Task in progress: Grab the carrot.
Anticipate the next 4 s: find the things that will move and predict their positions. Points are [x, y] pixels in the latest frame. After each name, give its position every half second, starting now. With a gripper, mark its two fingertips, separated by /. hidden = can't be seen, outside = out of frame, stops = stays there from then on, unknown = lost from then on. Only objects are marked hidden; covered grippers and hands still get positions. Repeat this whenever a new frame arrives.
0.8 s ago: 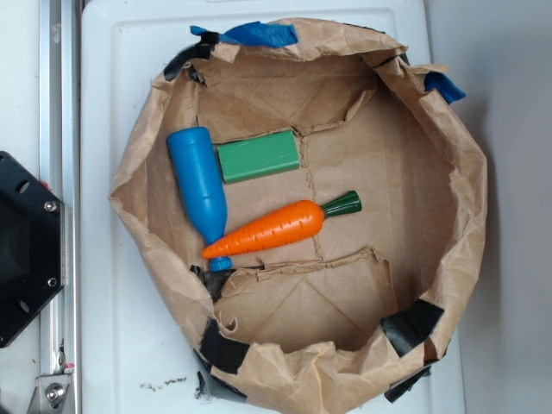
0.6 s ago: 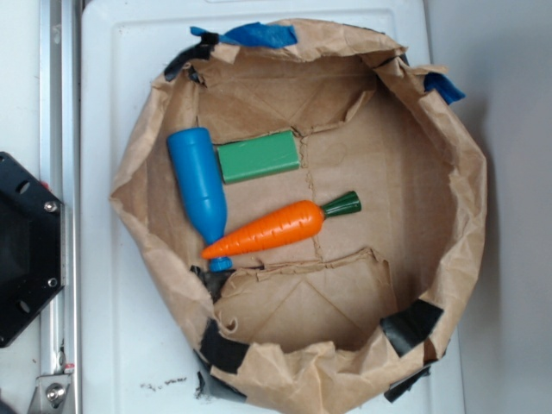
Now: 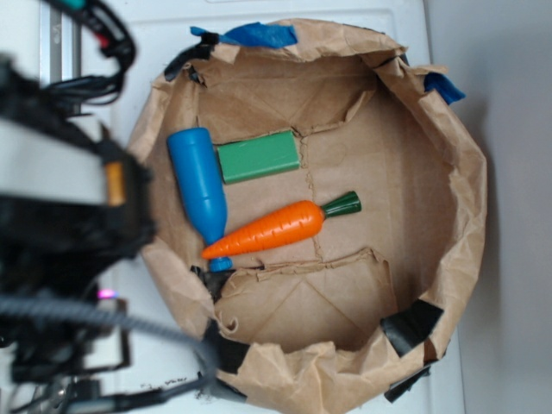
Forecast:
orange toy carrot: [279, 227] [279, 227] [279, 227] [279, 227] [279, 227] [282, 222] [283, 213] [274, 208] [296, 152]
robot's right gripper: [107, 202]/[112, 334] [228, 181]/[234, 295] [276, 179]/[278, 281] [276, 179]/[279, 281] [264, 186]/[273, 273] [265, 200]/[282, 274] [281, 202]/[295, 256] [275, 197]/[282, 249] [302, 138]/[303, 203]

